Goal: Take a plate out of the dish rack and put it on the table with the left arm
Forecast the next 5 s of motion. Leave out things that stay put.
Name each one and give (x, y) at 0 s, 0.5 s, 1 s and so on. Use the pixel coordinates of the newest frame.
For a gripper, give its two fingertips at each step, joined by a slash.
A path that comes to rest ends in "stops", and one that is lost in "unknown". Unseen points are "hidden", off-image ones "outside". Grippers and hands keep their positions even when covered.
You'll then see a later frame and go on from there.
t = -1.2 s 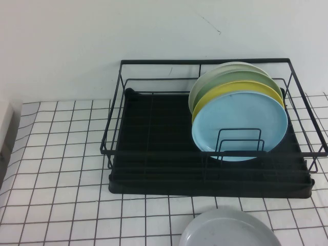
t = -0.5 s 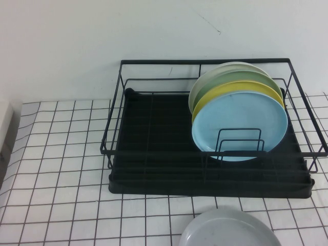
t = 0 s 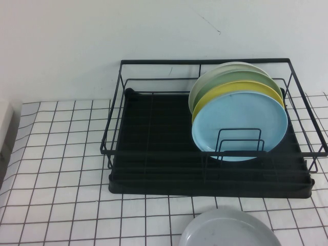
light blue plate: (239, 126) (239, 126) (239, 126) (239, 126) (239, 126) (239, 126) (239, 126) (239, 126) (241, 103) (244, 73) (245, 198)
robot's left gripper: outside outside (15, 222)/(15, 222) (78, 132)/(78, 132) (181, 86)/(182, 87) (218, 85)/(224, 102) (219, 94)/(224, 110) (221, 105)/(226, 119) (225, 86)/(227, 90) (220, 36)/(224, 40) (229, 154)/(233, 158)

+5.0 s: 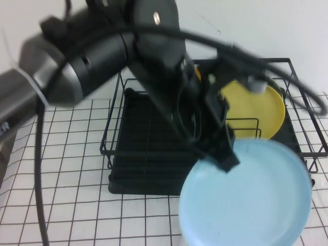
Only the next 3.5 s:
light blue plate: (245, 198) (240, 221) (236, 237) (232, 241) (230, 245) stops
robot's left gripper: (229, 154)/(233, 158) (218, 198)/(222, 201) (220, 213)/(224, 216) (199, 201)/(217, 223) (208, 172)/(209, 174) (170, 135)/(170, 136) (109, 220)/(109, 220) (22, 219)/(22, 220)

